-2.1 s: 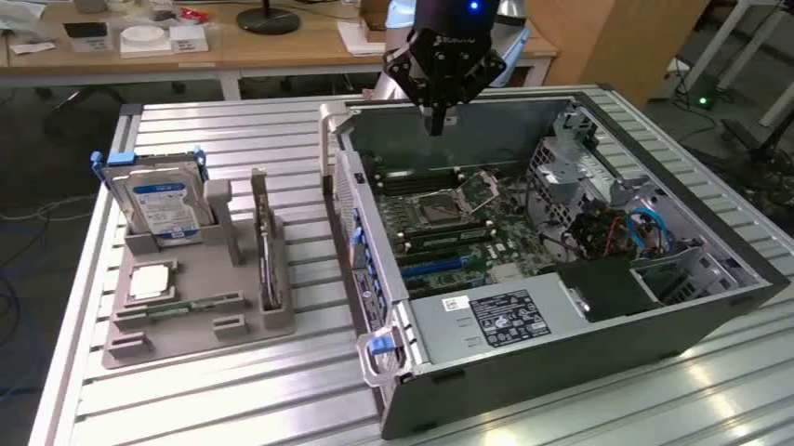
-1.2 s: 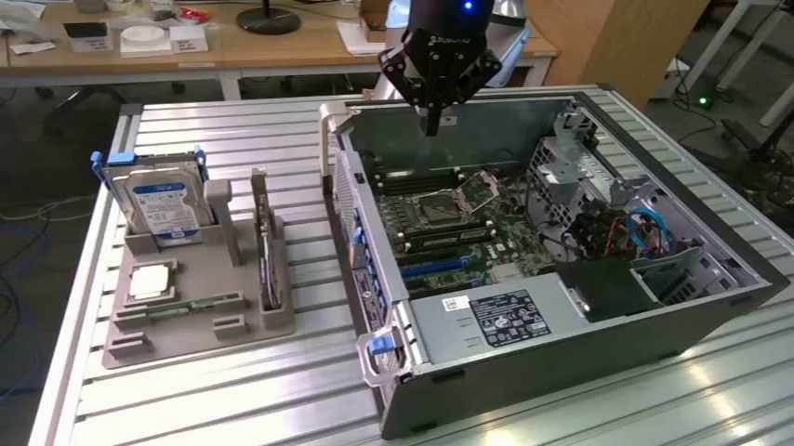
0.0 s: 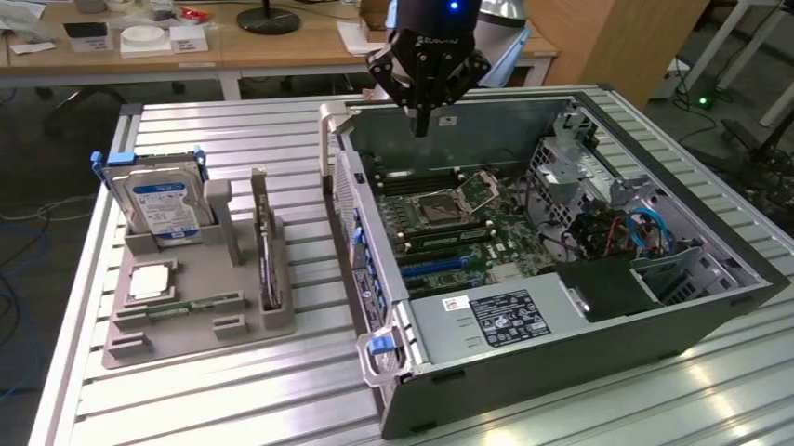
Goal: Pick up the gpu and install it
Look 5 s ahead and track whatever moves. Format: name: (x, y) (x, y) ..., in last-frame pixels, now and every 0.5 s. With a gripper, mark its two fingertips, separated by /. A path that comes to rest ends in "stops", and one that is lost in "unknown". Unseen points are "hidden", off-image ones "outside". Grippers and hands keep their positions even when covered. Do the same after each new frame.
gripper: (418, 132)/(417, 132) (413, 132)/(413, 132) (409, 133)/(408, 133) (404, 134)/(403, 134) (399, 134)/(399, 134) (393, 135)/(393, 135) (386, 136)/(386, 136) (378, 137)/(377, 137) (368, 138)/(367, 138) (358, 139)/(358, 139) (348, 140)/(348, 140)

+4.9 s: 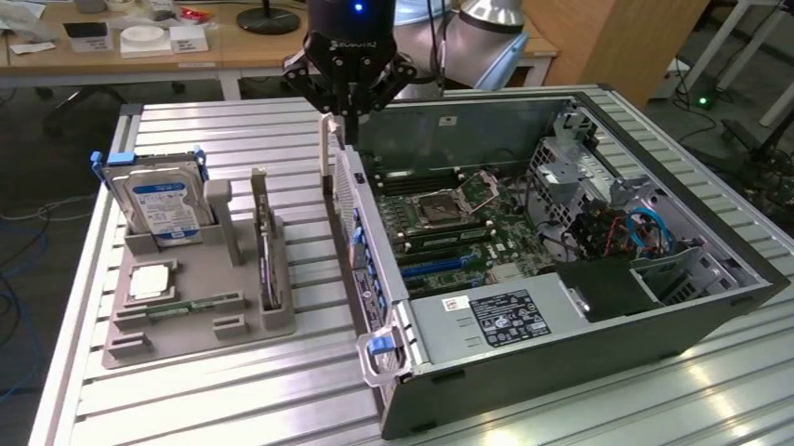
gripper: (350, 140)/(350, 140) (340, 141)/(340, 141) (330, 142)/(329, 142) (315, 144)/(314, 144) (297, 145)/(297, 145) (279, 147)/(278, 147) (260, 149)/(260, 149) (242, 151)/(241, 151) (223, 153)/(223, 153) stops

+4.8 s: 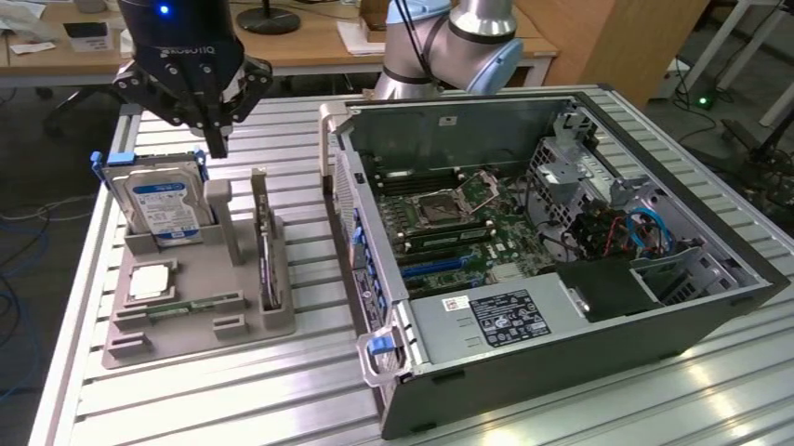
gripper: (220, 153)/(219, 154) (220, 153)/(219, 154) (223, 153)/(216, 154) (233, 153)/(206, 154) (244, 150)/(194, 153) (244, 151)/(193, 154) (246, 156)/(196, 160) (250, 164)/(201, 168) (254, 173)/(205, 177) (264, 179)/(214, 184) (270, 184)/(222, 189)

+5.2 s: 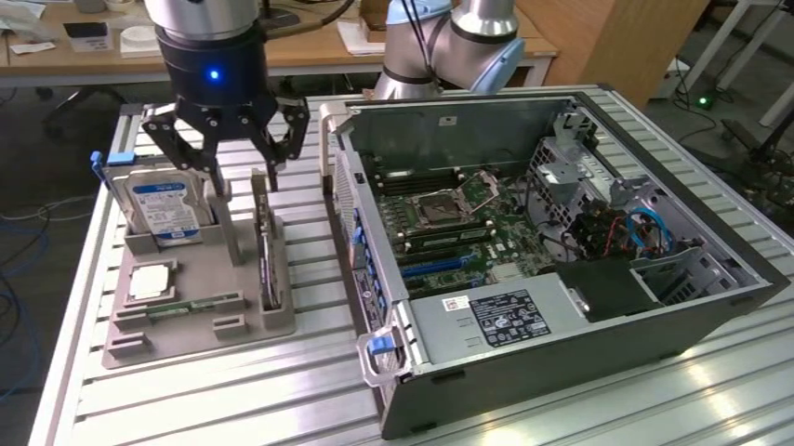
gripper: (271, 187)/(223, 192) (274, 193)/(227, 198) (276, 199)/(230, 203) (276, 205)/(230, 210) (277, 210)/(231, 216) (278, 216)/(234, 221) (279, 221)/(235, 226) (280, 226)/(237, 232) (281, 231)/(238, 237) (282, 236)/(240, 242) (283, 241)/(241, 247)

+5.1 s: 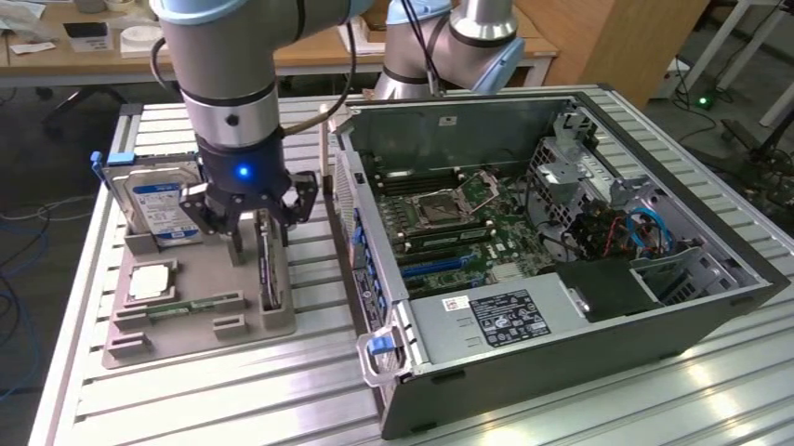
gripper: (283, 242)/(241, 247) (283, 246)/(243, 252) (284, 251)/(244, 257) (285, 255)/(245, 261) (285, 259)/(246, 265) (285, 260)/(247, 266) (286, 261)/(247, 267) (286, 261)/(247, 267) (286, 263)/(247, 269) (286, 263)/(247, 269) (279, 265)/(255, 269)

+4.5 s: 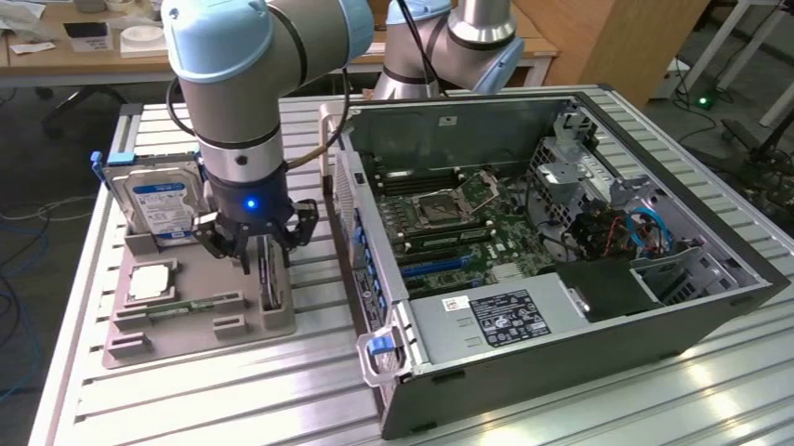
graphics card: (266, 247) (266, 247) (266, 247) (266, 247) (266, 247) (266, 247) (267, 248) (267, 248) (266, 244) (264, 236) (262, 227)
gripper: (286, 263)/(247, 269) (279, 265)/(255, 269) (276, 266)/(258, 268) (277, 266)/(259, 268) (278, 266)/(259, 269) (278, 266)/(259, 269) (276, 266)/(262, 269) (276, 266)/(262, 269) (276, 266)/(262, 269) (275, 263)/(261, 265) (273, 252)/(258, 255)

